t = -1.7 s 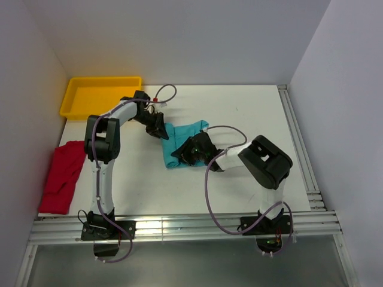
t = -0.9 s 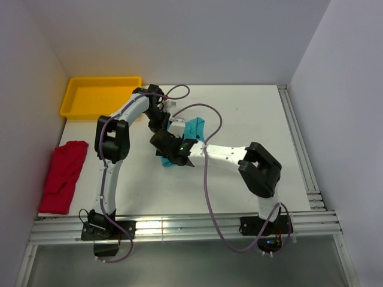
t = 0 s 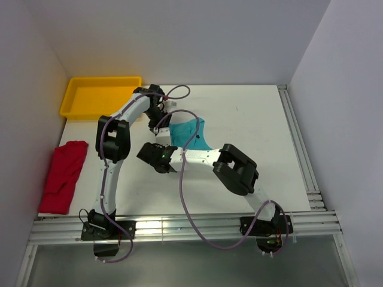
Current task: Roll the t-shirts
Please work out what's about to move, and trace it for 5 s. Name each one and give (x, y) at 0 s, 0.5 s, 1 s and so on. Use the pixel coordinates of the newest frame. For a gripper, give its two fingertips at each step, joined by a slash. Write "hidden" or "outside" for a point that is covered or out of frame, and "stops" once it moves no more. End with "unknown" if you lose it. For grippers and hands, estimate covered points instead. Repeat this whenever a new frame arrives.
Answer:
teal t-shirt: (186, 143) (187, 143) (187, 143) (186, 142) (184, 142) (180, 143) (176, 147) (177, 147) (179, 146) stops
robot's left gripper: (163, 139)/(167, 139) (162, 134)/(174, 136) (162, 125)/(173, 125) (164, 136)/(174, 134) (170, 136)/(170, 136) (163, 139)/(163, 139) (159, 143)/(159, 143) (157, 144)/(161, 144) (155, 135)/(166, 136) (158, 136)/(168, 135) (164, 139)/(170, 137)
robot's right gripper: (165, 158)/(169, 158) (174, 158)/(175, 158) (175, 156)/(176, 157) (176, 156)/(176, 157) (176, 152)/(178, 155) (162, 149)/(172, 151) (154, 159)/(165, 157) (162, 163)/(164, 162) (174, 160)/(175, 161) stops

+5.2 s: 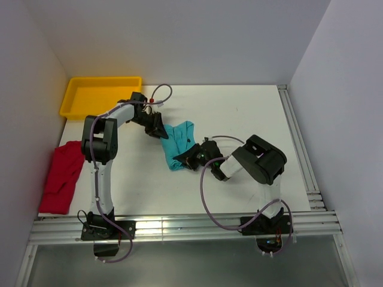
teal t-shirt: (180, 145) (176, 143) (175, 144) (174, 146) (174, 146) (175, 146) (176, 145) (176, 145) (172, 147) (166, 148) (166, 149)
robot's left gripper: (167, 138)/(168, 138) (161, 137)/(162, 137) (159, 139)/(161, 140) (160, 140)/(162, 140) (157, 135)/(168, 137) (160, 130)/(171, 129) (160, 138)/(171, 136) (168, 138)/(169, 138) (162, 140)/(164, 140) (158, 142)/(159, 142) (158, 142)/(159, 142)
robot's right gripper: (175, 159)/(175, 160) (175, 151)/(183, 156) (158, 153)/(170, 153) (160, 161)/(169, 158) (170, 161)/(173, 161) (177, 159)/(180, 160) (176, 159)/(177, 160) (176, 156)/(179, 160) (174, 152)/(184, 155) (155, 158)/(167, 156) (156, 161)/(167, 159)

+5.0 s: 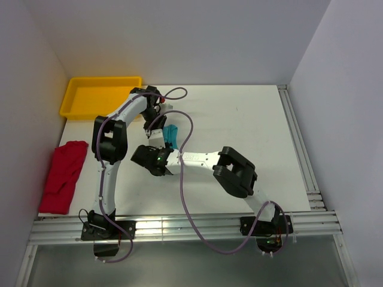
teal t-shirt: (166, 149) (168, 148) (170, 148) (172, 147) (173, 147) (174, 146) (174, 146) (174, 145) (170, 139) (161, 129) (150, 120)
robot's left gripper: (158, 142)/(159, 142) (154, 138)/(166, 140) (157, 129)/(167, 128) (160, 144)/(169, 141) (163, 146)/(171, 142) (167, 147)/(174, 144) (173, 147)/(174, 146) (173, 146)/(174, 146) (165, 137)/(167, 137) (157, 128)/(158, 129) (141, 118)/(143, 119)
robot's right gripper: (156, 161)/(167, 159) (163, 161)/(168, 161) (173, 159)/(175, 160) (174, 159)/(176, 160) (175, 159)/(176, 160) (176, 158)/(176, 159) (175, 157)/(176, 159) (179, 153)/(184, 160) (187, 152)/(194, 159) (190, 146)/(198, 152) (193, 144)/(201, 151)

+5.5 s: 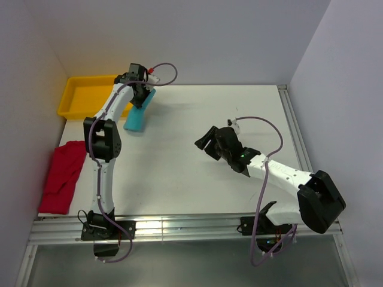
teal t-shirt: (139, 111) (140, 106) (135, 96) (111, 73) (108, 95) (114, 79) (116, 80) (113, 92) (109, 96) stops
robot's left gripper: (137, 106)/(139, 107) (137, 103)/(139, 104) (141, 91)/(143, 92) (112, 69)/(114, 68) (108, 100)/(109, 98) (113, 82)/(113, 80) (115, 77)/(115, 76) (114, 96)/(115, 94) (110, 100)/(110, 98) (105, 104)/(107, 95) (99, 107)/(104, 95)
robot's right gripper: (196, 142)/(205, 148) (198, 142)/(207, 149) (198, 142)/(207, 149) (198, 143)/(207, 149) (198, 146)/(207, 152) (197, 149)/(206, 155) (195, 152)/(204, 157) (192, 154)/(202, 159) (191, 154)/(200, 159) stops

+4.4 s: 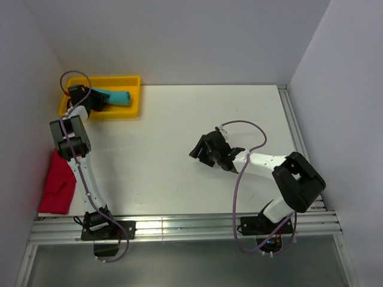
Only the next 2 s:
robot's left gripper: (106, 103)/(108, 96) (101, 107)/(105, 96) (90, 101)/(97, 89) (90, 93)/(103, 87) (150, 121)/(162, 128)
robot's right gripper: (190, 154)/(199, 159) (189, 154)/(198, 159) (188, 154)/(197, 159) (189, 146)/(198, 151) (202, 128)/(214, 134)

